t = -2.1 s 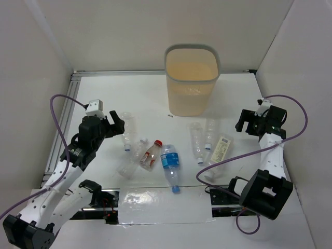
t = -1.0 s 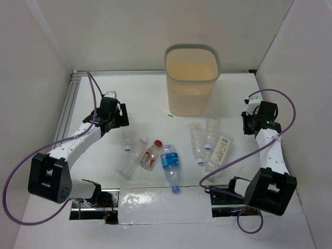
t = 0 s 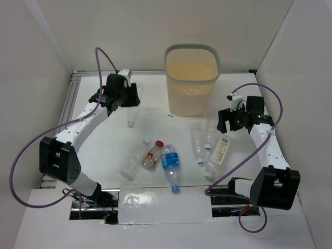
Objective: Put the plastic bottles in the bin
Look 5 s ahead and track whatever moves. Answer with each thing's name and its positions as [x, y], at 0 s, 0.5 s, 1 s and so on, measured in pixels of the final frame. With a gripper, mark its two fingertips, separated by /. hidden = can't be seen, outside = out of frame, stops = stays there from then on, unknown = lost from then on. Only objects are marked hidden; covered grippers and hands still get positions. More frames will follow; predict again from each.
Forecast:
small clear bottle with blue-white cap: [135, 105] [161, 76] [186, 83] [193, 87] [192, 88] [192, 88] [192, 88] [192, 88] [192, 88] hidden hidden
small clear bottle with blue-white cap: [210, 132] [210, 132] [210, 132] [224, 128] [235, 98] hidden hidden hidden hidden hidden hidden
slim clear bottle: [197, 143] [197, 143] [197, 143] [198, 143] [199, 143] [200, 143] [201, 143] [201, 142] [204, 124] [212, 67] [197, 54]
large clear bottle: [135, 160] [132, 158] [127, 156] [123, 153] [122, 153] [124, 153] [127, 155] stops
robot's left gripper: [130, 102]/[139, 101] [169, 38]/[177, 39] [186, 50]/[199, 50] [178, 64]/[194, 67] [177, 131]/[193, 140] [183, 137]/[197, 146] [190, 140]/[204, 150] [194, 142]/[205, 150] [201, 126]/[212, 134] [203, 71]/[217, 76] [187, 47]/[205, 48]
robot's right gripper: [218, 128]/[232, 123] [214, 127]/[228, 125] [210, 127]/[224, 126] [211, 128]/[220, 129] [234, 96]/[244, 96] [208, 58]/[220, 53] [191, 60]/[208, 53] [246, 86]/[253, 85] [244, 121]/[252, 116] [238, 125]/[244, 119] [226, 140]/[233, 126]

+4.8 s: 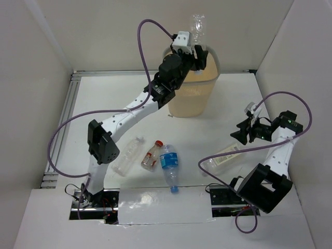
slim clear bottle: [198, 43] [195, 70] [194, 82] [194, 82] [194, 82] [194, 82] hidden hidden [194, 82] stops
square bottle with cream label: [223, 158] [223, 158] [222, 158] [219, 160] [216, 160] [214, 145] [199, 118] [182, 82] [196, 60] [200, 73] [199, 79]
robot's left gripper: [193, 49]/[208, 51] [181, 53]/[200, 53] [155, 91]/[175, 97] [138, 144]/[156, 148] [137, 152]/[156, 155] [123, 139]/[141, 139] [127, 134]/[144, 137] [128, 129]/[144, 132] [131, 130]/[147, 134] [134, 132]/[148, 137] [137, 139]/[146, 143]
robot's right gripper: [230, 134]/[237, 126] [216, 153]/[216, 134] [212, 167]/[204, 149] [204, 173]/[196, 158] [205, 176]/[200, 163] [198, 157]/[196, 148] [180, 114]/[180, 103] [165, 73]/[166, 62] [186, 27]/[192, 16] [199, 39]/[211, 26] [217, 61]/[227, 48]

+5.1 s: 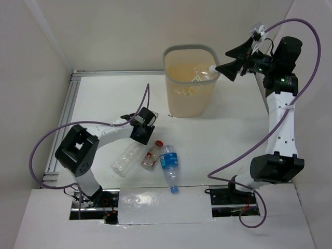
large clear bottle: [128, 157] [143, 125] [173, 77] [187, 67] [188, 68] [181, 78] [179, 80] stops
blue-labelled bottle: [170, 168] [170, 168] [170, 168] [170, 168] [170, 168] [170, 168] [170, 168] [172, 168] [176, 156] [180, 109] [186, 63]
robot's left gripper: [139, 140]/[145, 143] [150, 109]/[156, 112] [175, 46]/[182, 49] [181, 35]/[185, 34] [177, 35]/[186, 31] [167, 48]/[185, 50] [128, 127]/[146, 127] [126, 142]/[143, 142] [137, 150]/[153, 153] [141, 152]/[158, 155] [143, 154]/[159, 159]
robot's right gripper: [216, 67]/[225, 53] [215, 99]/[215, 99] [202, 136]/[204, 130] [203, 141]/[206, 136] [201, 145]/[206, 134] [192, 159]/[187, 141] [183, 168]/[168, 157] [178, 170]/[164, 164] [177, 161]/[172, 158] [178, 114]/[177, 106] [183, 54]/[188, 45]

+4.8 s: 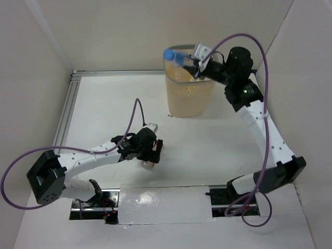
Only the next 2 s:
blue-labelled bottle: [187, 61] [184, 67] [185, 71] stops
small red-capped bottle: [152, 156] [152, 154] [165, 131] [184, 74] [191, 52]
robot's left gripper: [143, 154]/[159, 158] [142, 155]/[158, 160] [155, 151]/[162, 154] [177, 61]/[185, 63] [186, 61]/[202, 61]
robot's right gripper: [180, 64]/[184, 56] [184, 67]/[194, 54] [204, 68]/[204, 68] [213, 115]/[213, 115] [209, 133]/[218, 118]

